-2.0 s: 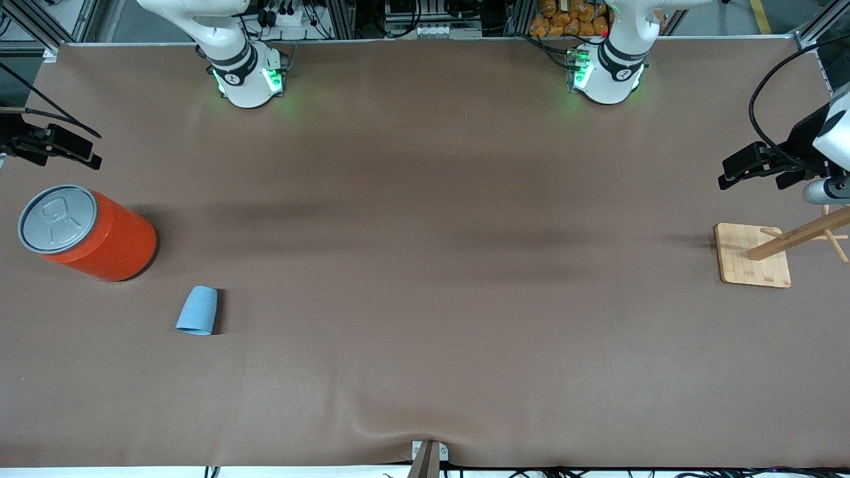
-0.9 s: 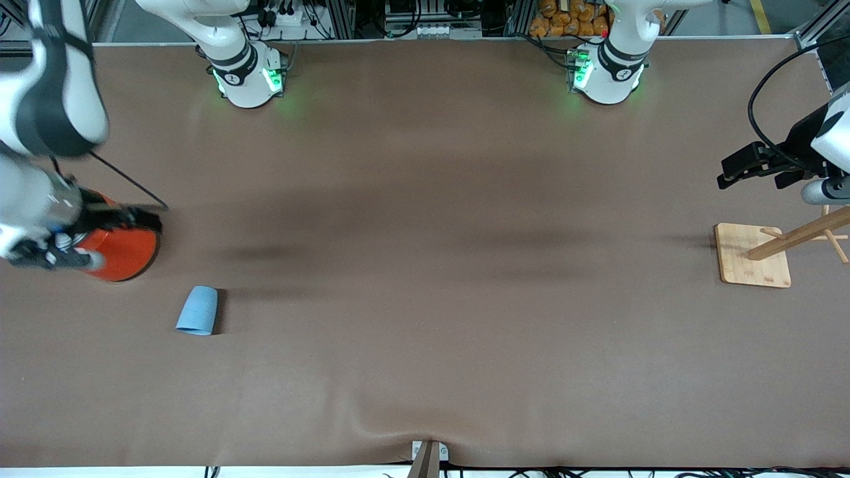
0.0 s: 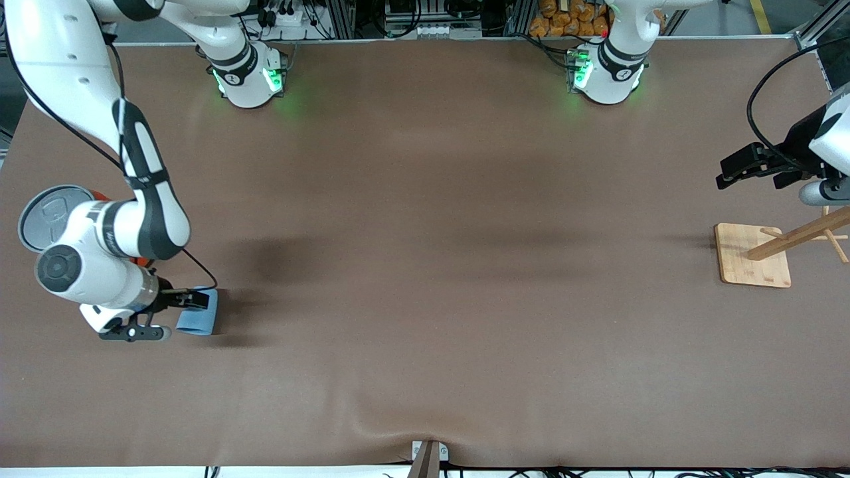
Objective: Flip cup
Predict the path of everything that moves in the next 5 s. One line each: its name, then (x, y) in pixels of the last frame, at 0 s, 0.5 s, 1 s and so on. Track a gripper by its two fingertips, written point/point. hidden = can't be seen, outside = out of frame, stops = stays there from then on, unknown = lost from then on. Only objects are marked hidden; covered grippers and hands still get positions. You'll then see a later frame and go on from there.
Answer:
light blue cup: (198, 311) (200, 311) (214, 307) (249, 295) (293, 281) (351, 263) (402, 248) (404, 245) stops
robot's left gripper: (720, 185)/(773, 184) (720, 185)/(773, 184) (720, 185)/(773, 184) (719, 185)/(772, 184) (720, 186)/(772, 185) (720, 186)/(772, 185) (721, 186)/(773, 185) (721, 187)/(773, 185) (721, 187)/(773, 186) (686, 187)/(728, 186) (599, 211)/(625, 206)
robot's right gripper: (166, 304)/(203, 305) (182, 315)/(216, 316) (182, 320)/(211, 310) (204, 313)/(227, 289) (301, 292)/(308, 261) (405, 253)/(401, 225) (407, 258)/(404, 230) (405, 263)/(402, 230) (399, 256)/(402, 222) (358, 247)/(379, 215) (279, 269)/(313, 246)

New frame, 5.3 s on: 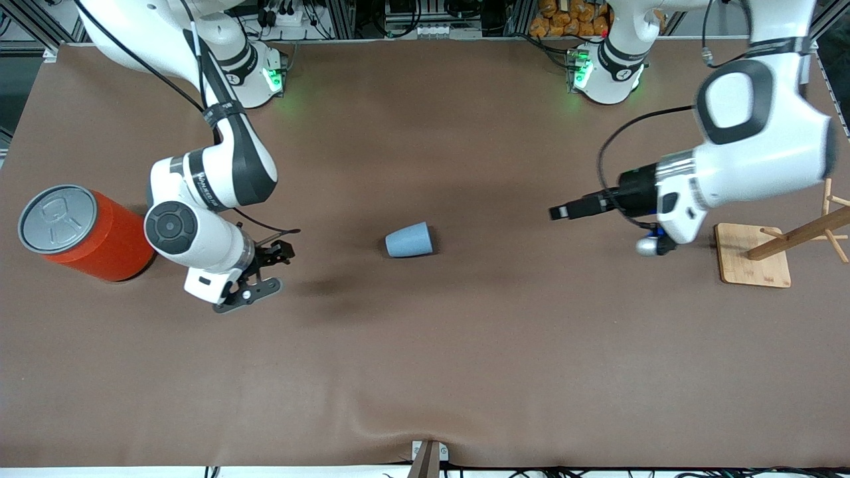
light blue cup: (409, 240) (409, 240) (409, 240) (409, 240) (409, 240) (409, 240) (409, 240) (409, 241) (409, 242) (436, 244) (467, 246)
robot's left gripper: (552, 215)/(576, 206) (494, 219)/(517, 210) (471, 229)/(491, 226) (445, 233)/(460, 231) (428, 235)/(442, 232) (420, 240)/(433, 236) (412, 241)/(425, 236) (409, 240)/(415, 239) (411, 242)/(411, 242) (406, 243)/(407, 242) (443, 242)/(444, 242)
robot's right gripper: (247, 276)/(285, 260) (238, 265)/(280, 260) (174, 248)/(217, 249) (110, 230)/(153, 236) (75, 203)/(121, 209) (69, 198)/(117, 204) (67, 174)/(117, 178) (32, 170)/(83, 171) stops

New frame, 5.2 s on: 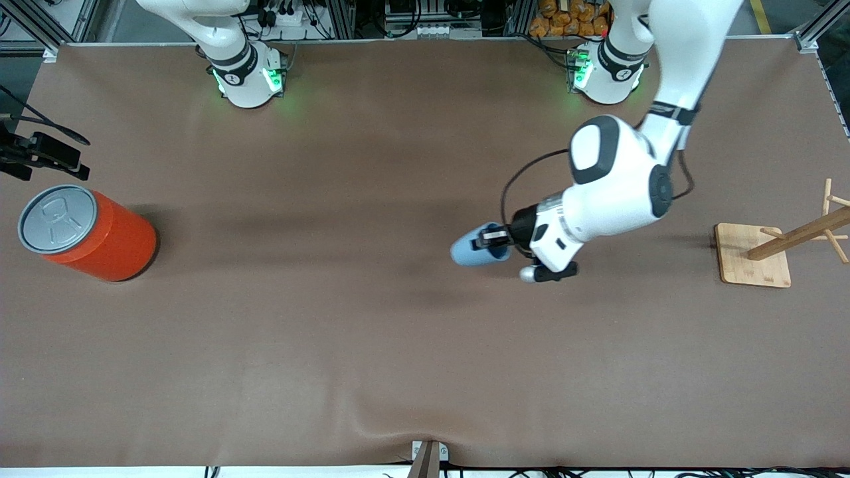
light blue cup: (478, 247) (564, 259) (605, 257) (609, 251) (609, 248) stops
robot's left gripper: (470, 245)/(471, 245) (559, 253)/(561, 253) (606, 250)/(609, 250) (600, 244)/(603, 244) (590, 245)/(614, 242) (597, 246)/(637, 238) (623, 252)/(667, 243) (629, 252)/(674, 243) (649, 248)/(697, 240) (705, 206)/(762, 200) (761, 177)/(819, 172)

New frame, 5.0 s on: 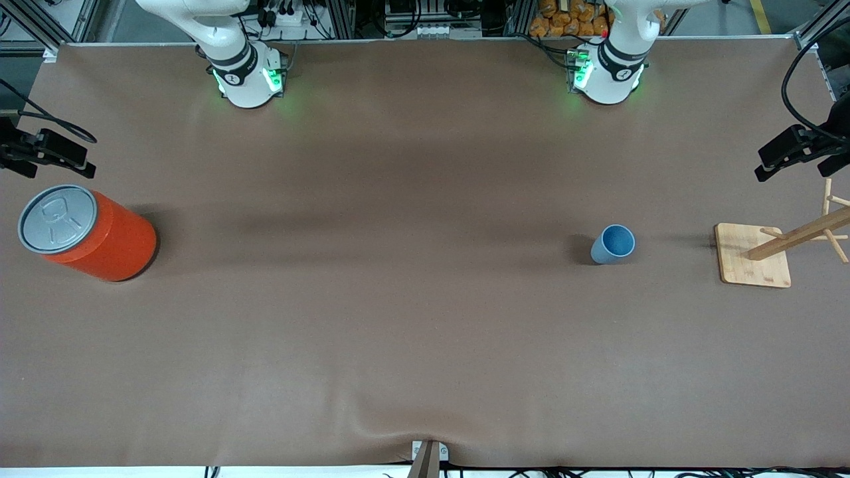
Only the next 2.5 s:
robot's left gripper: (760, 178)/(818, 172) (756, 167)/(814, 162) (750, 166)/(807, 161) (749, 165)/(806, 160) (741, 165)/(797, 160) (739, 161)/(797, 159)

